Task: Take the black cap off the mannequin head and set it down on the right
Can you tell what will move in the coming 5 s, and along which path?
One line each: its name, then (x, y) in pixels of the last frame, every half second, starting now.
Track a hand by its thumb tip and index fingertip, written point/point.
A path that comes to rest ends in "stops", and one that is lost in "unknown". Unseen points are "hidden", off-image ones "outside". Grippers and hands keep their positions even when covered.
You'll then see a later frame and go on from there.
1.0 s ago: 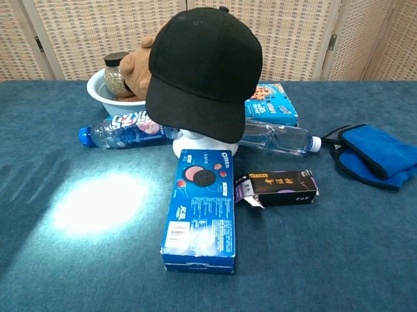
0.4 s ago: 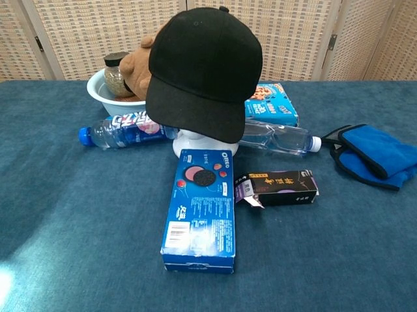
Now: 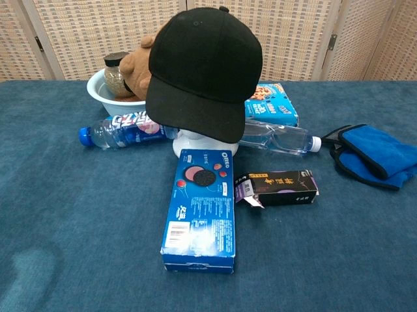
black baseball cap: (205, 75) (205, 75) (205, 75) (205, 75) (205, 75) (202, 72) (198, 63) (200, 52) (203, 37) (205, 22) (197, 9)
five-fingered robot hand: outside (364, 164)/(313, 105) (293, 160)/(248, 105) (255, 159)/(211, 104) (238, 156)/(196, 102) (225, 146)/(188, 100) (215, 117)/(187, 86) (211, 75)/(194, 61) (210, 47)/(197, 38) outside outside

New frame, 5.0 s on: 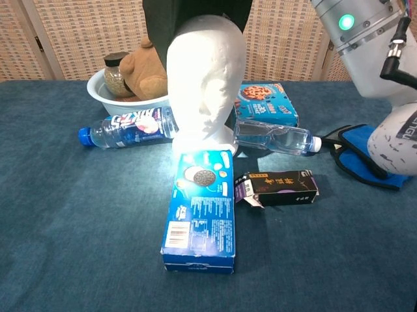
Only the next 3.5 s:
black baseball cap: (197, 9) (196, 4) (264, 7) (319, 23) (331, 49) (332, 82) (328, 110) (333, 118)
five-fingered robot hand: outside outside outside outside outside (391, 25)/(378, 22) (391, 83)/(375, 57) (409, 113)/(381, 36)

